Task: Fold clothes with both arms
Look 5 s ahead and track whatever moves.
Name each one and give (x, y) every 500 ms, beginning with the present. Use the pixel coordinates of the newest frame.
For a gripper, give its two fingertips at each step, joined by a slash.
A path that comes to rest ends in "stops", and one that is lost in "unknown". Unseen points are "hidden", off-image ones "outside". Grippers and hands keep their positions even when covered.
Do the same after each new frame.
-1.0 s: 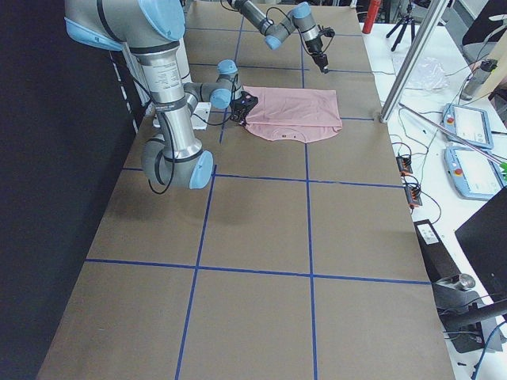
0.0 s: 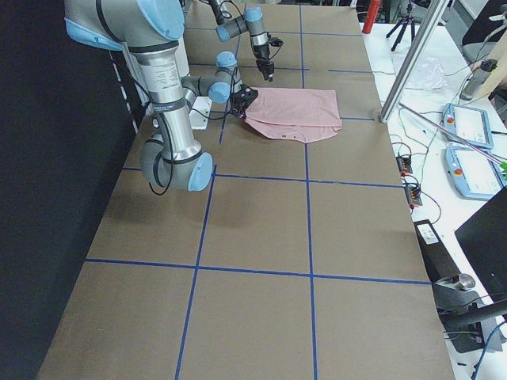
pink shirt: (292, 113) (292, 113) (292, 113) (292, 113) (292, 113) (292, 113) (288, 116) (284, 119) (280, 122) (282, 122) (285, 122)
robot's left gripper: (267, 81)/(271, 82) (246, 86)/(250, 88) (243, 87)/(248, 90) (242, 88)/(247, 91) (243, 89)/(245, 90) (243, 87)/(244, 87) (232, 75)/(233, 75) (235, 73)/(235, 73) (264, 76)/(264, 76) (284, 79)/(284, 79) (300, 84)/(300, 84)
robot's right gripper: (244, 118)/(244, 118) (244, 118)/(244, 118) (244, 118)/(244, 118) (244, 118)/(244, 118) (244, 118)/(244, 118) (243, 119)/(243, 119) (224, 115)/(224, 115) (233, 113)/(233, 113) (270, 114)/(270, 114) (293, 118)/(293, 119) (304, 125)/(304, 125)

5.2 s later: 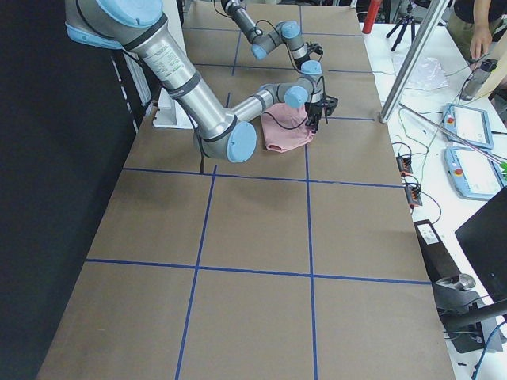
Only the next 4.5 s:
robot's left gripper: (311, 85)/(313, 87) (322, 77)/(328, 82) (315, 65)/(318, 70) (309, 38)/(306, 44) (300, 13)/(295, 20) outside outside stops
robot's right gripper: (315, 131)/(314, 132) (336, 125)/(331, 137) (344, 141)/(341, 158) (344, 180)/(346, 201) (317, 215)/(322, 240) (290, 229)/(295, 255) (288, 230)/(293, 256) stops

